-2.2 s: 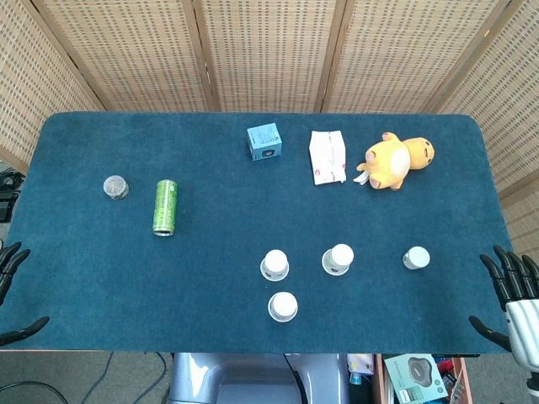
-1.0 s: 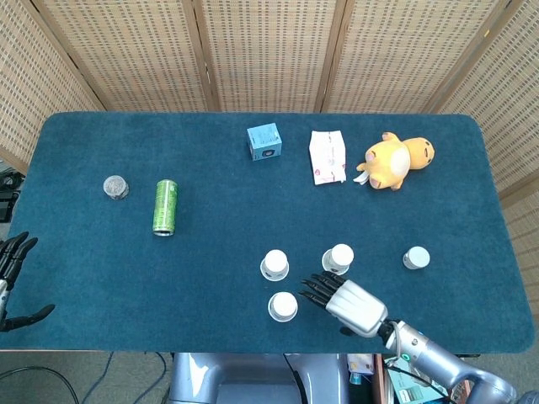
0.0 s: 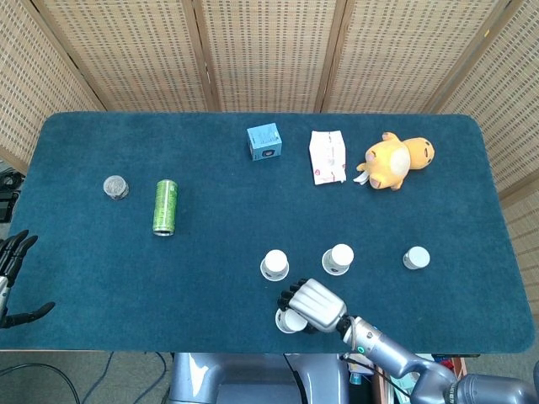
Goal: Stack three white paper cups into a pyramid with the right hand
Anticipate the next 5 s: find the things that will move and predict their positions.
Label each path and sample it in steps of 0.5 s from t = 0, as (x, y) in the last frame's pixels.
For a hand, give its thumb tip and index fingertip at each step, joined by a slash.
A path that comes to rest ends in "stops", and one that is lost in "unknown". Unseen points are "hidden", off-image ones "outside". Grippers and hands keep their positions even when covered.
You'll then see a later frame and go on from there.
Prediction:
white paper cup: (291, 319) (285, 298) (298, 231) (302, 221) (301, 238) (304, 250) (306, 258) stops
left robot hand: (55, 303)/(38, 236) (55, 301)/(38, 235) (54, 294)/(35, 228) (54, 291)/(36, 225) (55, 290)/(38, 225) (56, 291)/(40, 226) (57, 292)/(42, 226) stops
right robot hand: (303, 329)/(280, 307) (301, 311)/(280, 284) (307, 245)/(296, 216) (309, 233)/(296, 207) (306, 249)/(286, 223) (308, 261)/(286, 236) (310, 268)/(286, 244) (308, 272)/(278, 245) (320, 270)/(286, 232) (349, 269)/(316, 221) (355, 277)/(326, 230)

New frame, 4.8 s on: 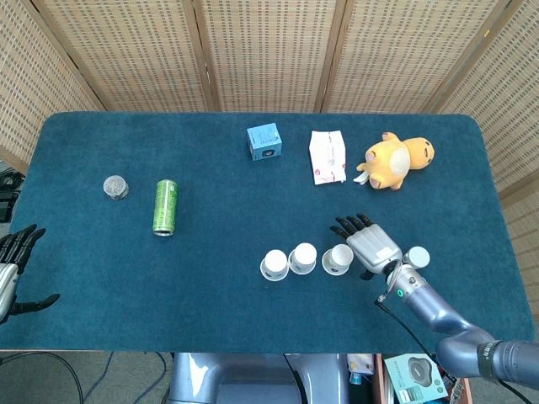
white paper cup: (338, 259) (338, 259) (338, 259) (332, 257) (306, 259) (284, 260) (282, 258) (290, 255) (295, 254) stops
right robot hand: (361, 277)/(330, 227) (345, 277)/(321, 235) (344, 272)/(328, 243) (339, 267)/(326, 241) (316, 271)/(296, 244) (295, 272)/(272, 245) (291, 270)/(268, 242) (296, 268)/(274, 239) (300, 266)/(278, 237) (303, 265)/(280, 236) (311, 264)/(285, 232)

